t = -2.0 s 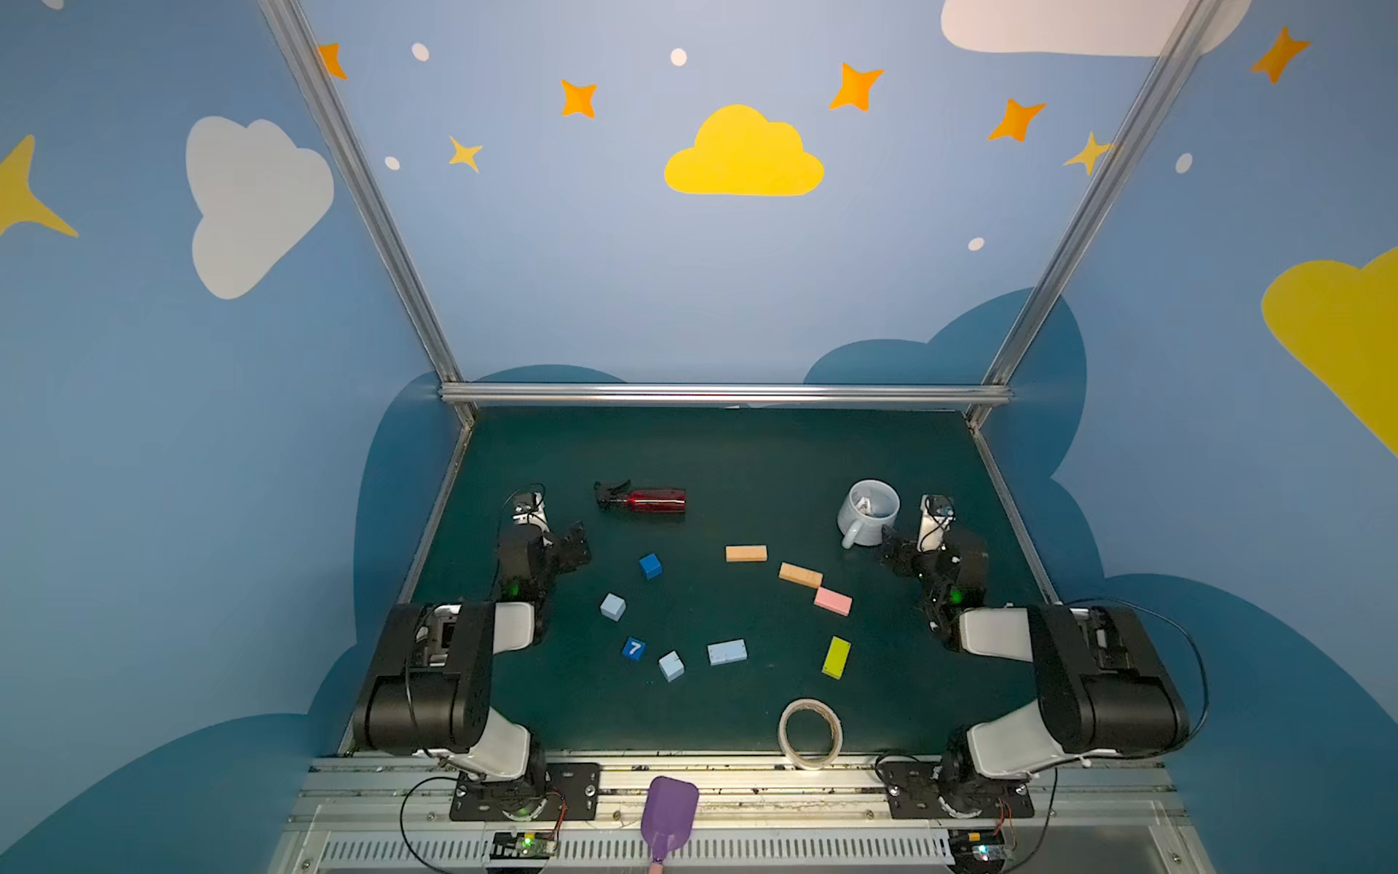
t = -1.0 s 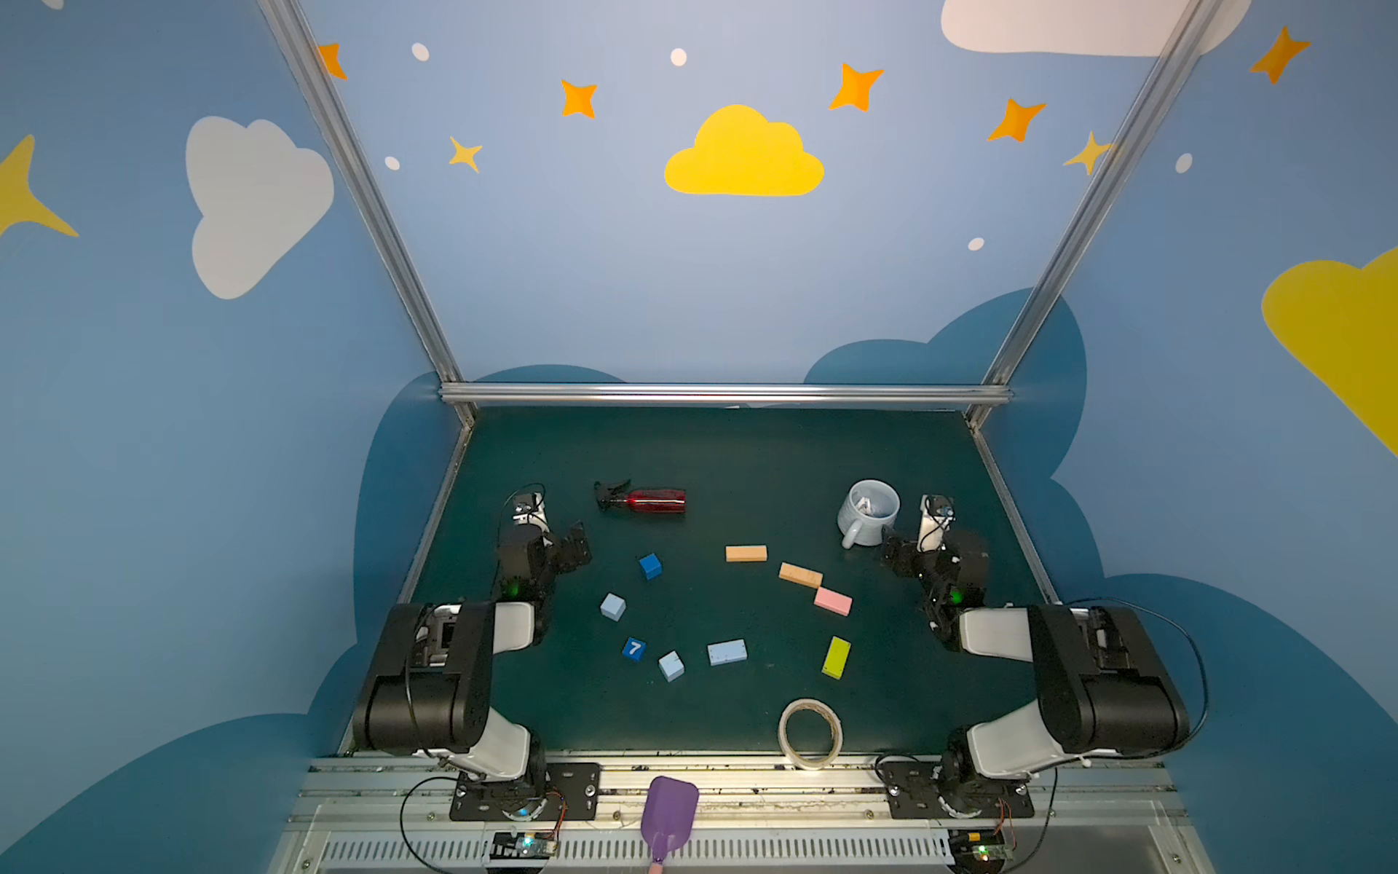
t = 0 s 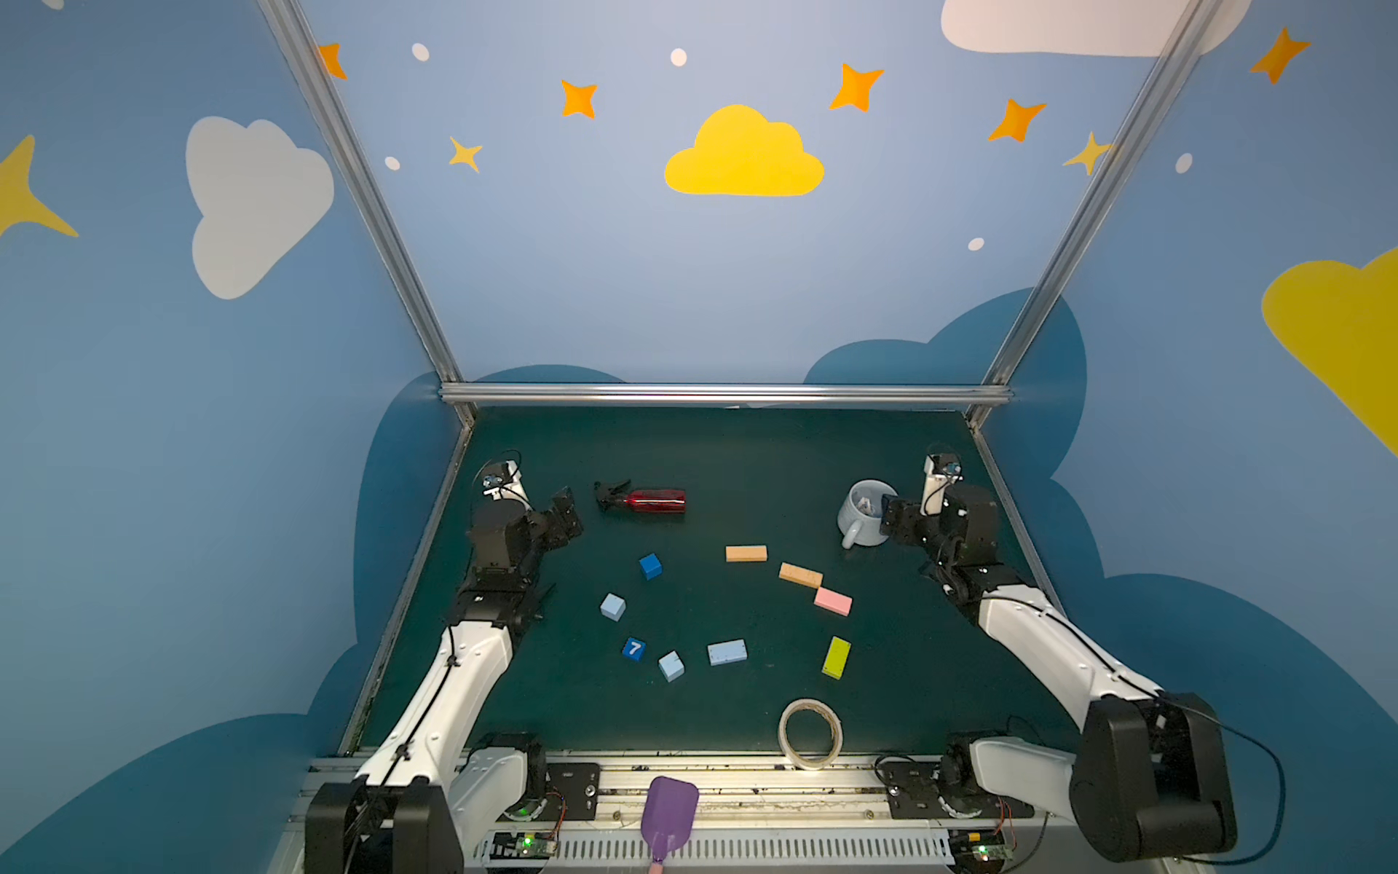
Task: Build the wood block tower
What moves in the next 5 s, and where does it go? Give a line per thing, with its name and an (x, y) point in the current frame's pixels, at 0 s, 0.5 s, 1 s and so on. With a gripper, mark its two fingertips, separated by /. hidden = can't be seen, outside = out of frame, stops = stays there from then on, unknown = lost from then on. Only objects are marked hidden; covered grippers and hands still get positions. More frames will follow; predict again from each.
left gripper: (566, 494)/(579, 531) (617, 487)/(637, 522) (634, 508)/(654, 536) (635, 517)/(652, 545) stops
right gripper: (885, 500)/(885, 533) (805, 544)/(803, 579) (785, 558)/(779, 591) (782, 554)/(773, 583) (787, 556)/(776, 581) (789, 557)/(778, 581) (791, 559)/(782, 581) (793, 564)/(786, 583) (773, 567)/(769, 584) (746, 570)/(744, 588) (742, 569)/(741, 586)

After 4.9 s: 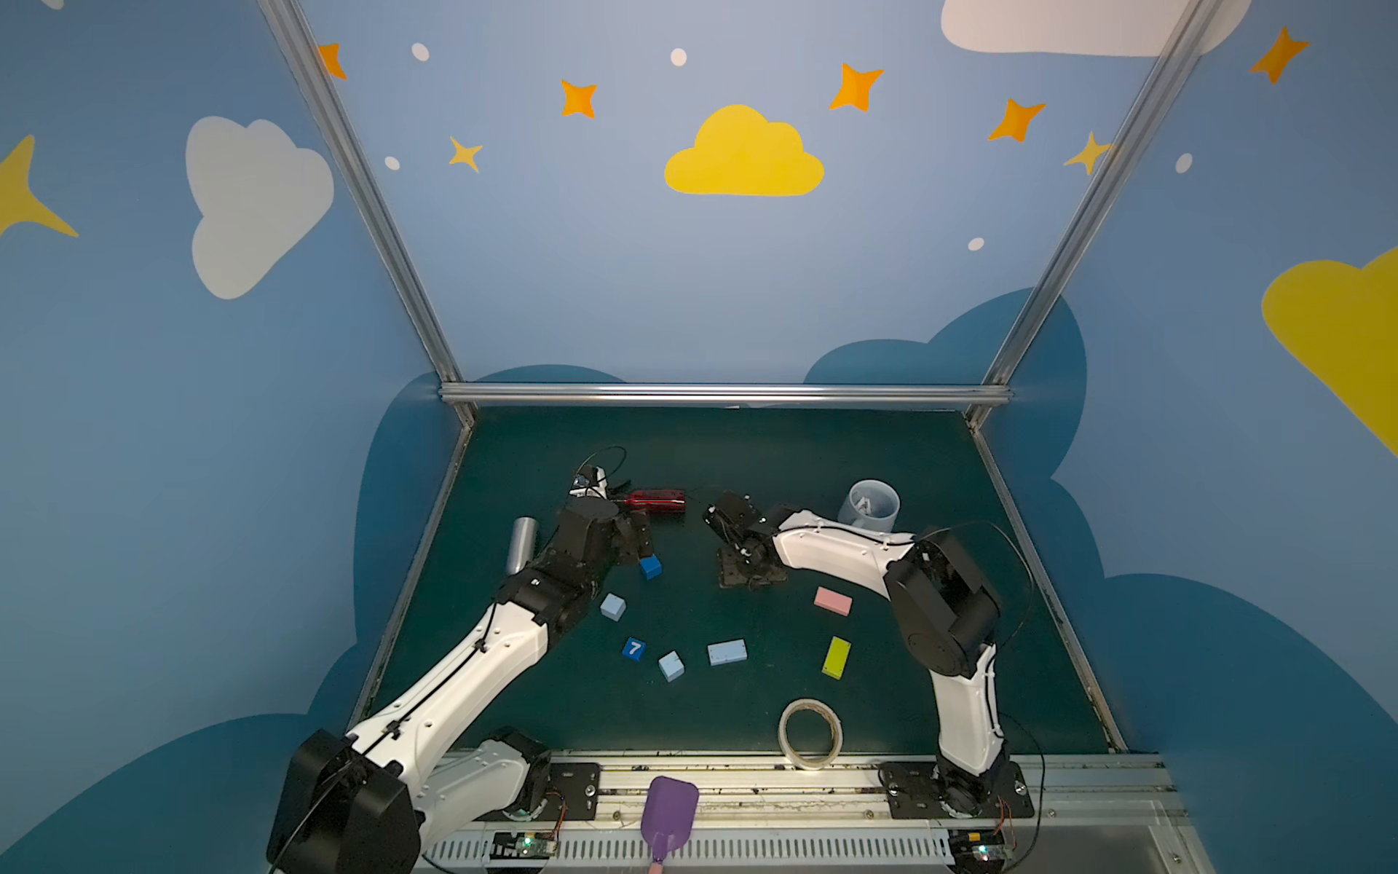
right gripper: (743, 570)/(741, 588) (741, 566)/(741, 583) (741, 563)/(741, 580) (741, 561)/(741, 577) (741, 559)/(741, 575) (741, 559)/(741, 575) (738, 559)/(738, 577) (738, 559)/(738, 577) (736, 551)/(736, 574) (733, 529)/(733, 558) (774, 532)/(774, 562)

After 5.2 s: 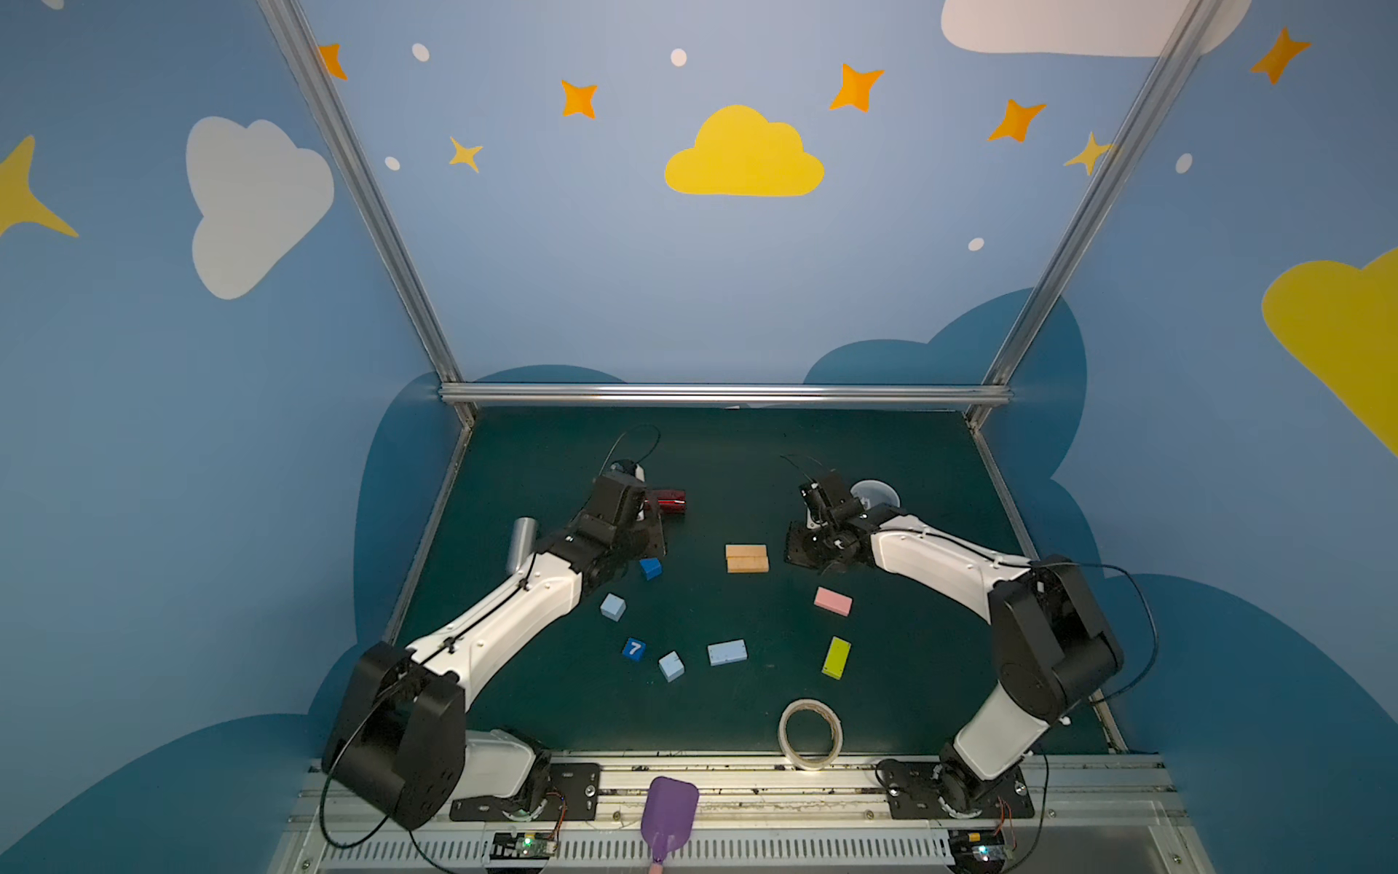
left gripper: (653, 527)/(660, 555) (688, 544)/(688, 570) (706, 551)/(704, 577) (711, 551)/(709, 577) (714, 551)/(712, 577) (718, 551)/(715, 575) (715, 546)/(713, 573) (717, 572)/(720, 600) (723, 626)/(732, 653) (728, 652)/(741, 680) (729, 650)/(739, 679)
right gripper: (791, 533)/(791, 564) (784, 542)/(786, 568) (781, 544)/(781, 568) (777, 546)/(777, 570) (774, 546)/(774, 570) (772, 546)/(772, 570) (779, 546)/(779, 572) (795, 551)/(794, 577) (810, 555)/(807, 580) (826, 559)/(822, 585) (833, 562)/(829, 588)

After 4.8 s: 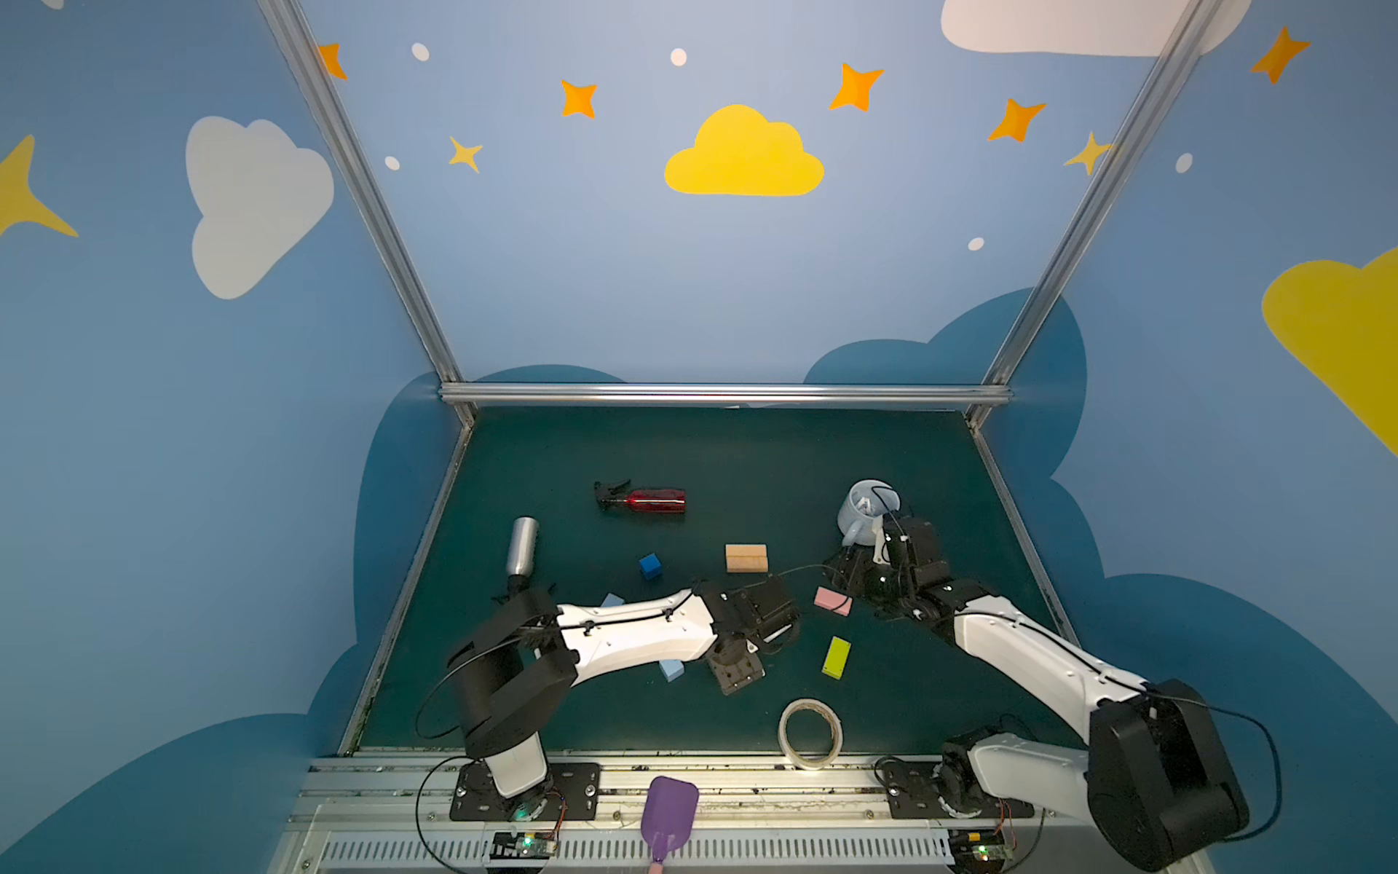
left gripper: (730, 653)/(741, 682) (727, 645)/(736, 673) (725, 640)/(732, 669) (725, 642)/(730, 664) (725, 642)/(730, 662) (725, 642)/(730, 662) (728, 599)/(741, 614) (716, 540)/(734, 546) (724, 544)/(743, 548) stops

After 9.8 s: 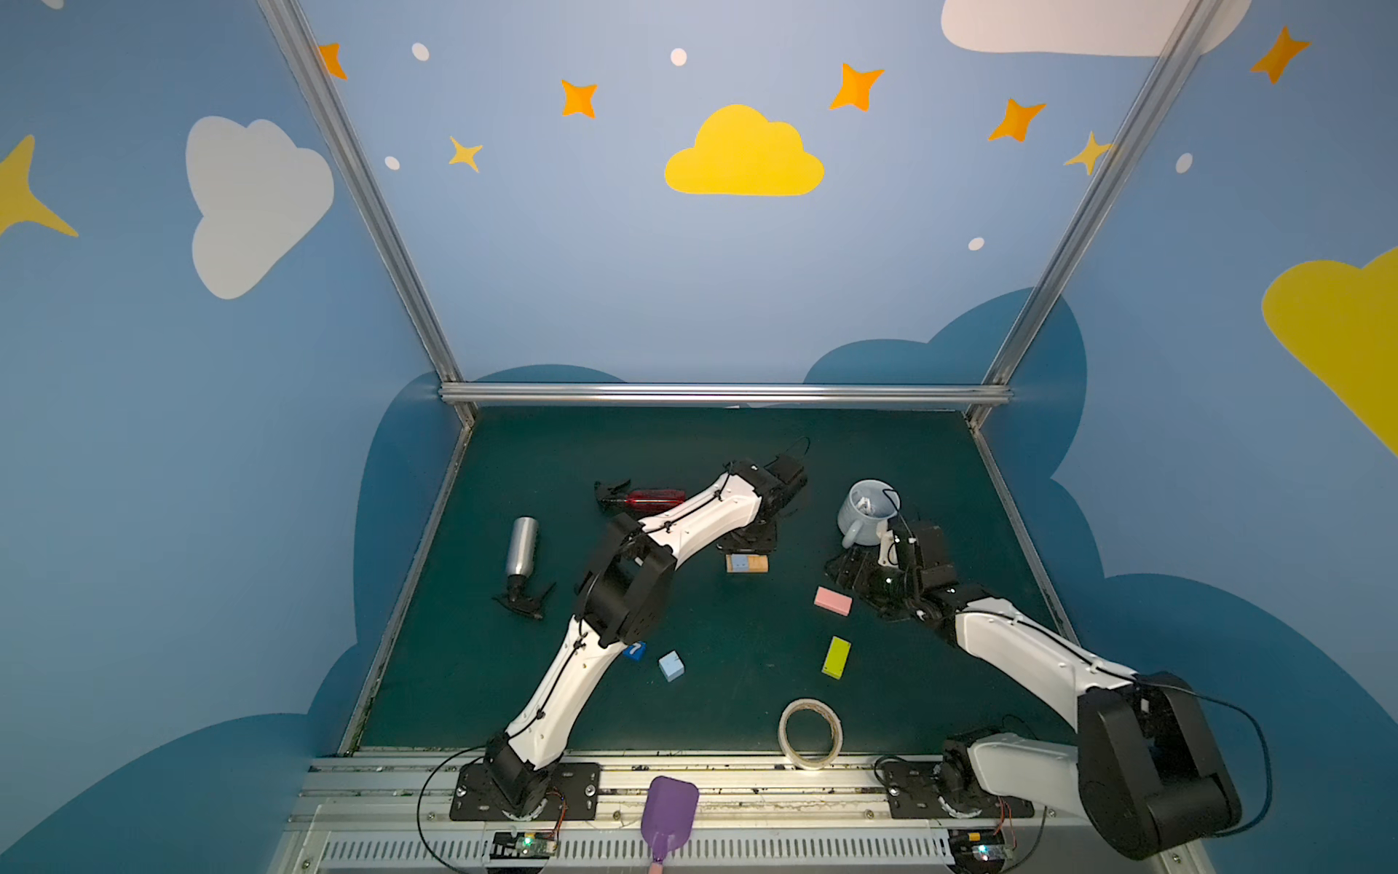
left gripper: (725, 551)/(754, 551) (724, 550)/(755, 550) (723, 549)/(756, 549) (723, 547)/(756, 547) (706, 529)/(740, 526) (686, 523)/(720, 517) (674, 534)/(706, 527) (665, 534)/(699, 527) stops
right gripper: (834, 559)/(830, 586) (834, 559)/(830, 586) (834, 559)/(830, 586) (834, 561)/(830, 587) (843, 573)/(835, 600) (847, 585)/(836, 614) (839, 587)/(828, 617) stops

